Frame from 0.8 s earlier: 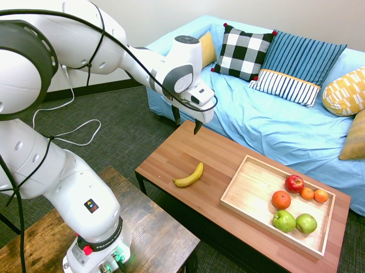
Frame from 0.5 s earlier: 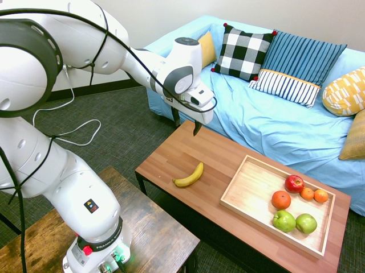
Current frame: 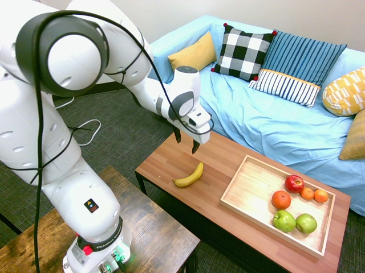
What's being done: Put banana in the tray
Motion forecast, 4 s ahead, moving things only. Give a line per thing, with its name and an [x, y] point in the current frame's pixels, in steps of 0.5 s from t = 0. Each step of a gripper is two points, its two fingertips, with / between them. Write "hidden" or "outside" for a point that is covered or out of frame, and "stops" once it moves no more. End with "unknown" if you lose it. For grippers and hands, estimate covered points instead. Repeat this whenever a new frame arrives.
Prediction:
yellow banana: [190, 177] [190, 177] [190, 177] [190, 177] [191, 173] [200, 161] [215, 165] [232, 176] [249, 188]
gripper: [194, 152]/[181, 141] [191, 176]/[180, 164] [194, 187]/[185, 175] [193, 188]/[185, 177] [195, 179]/[190, 173] [200, 166]/[198, 163] [238, 165]/[234, 161] [263, 187]/[260, 183] [262, 195]/[259, 192]

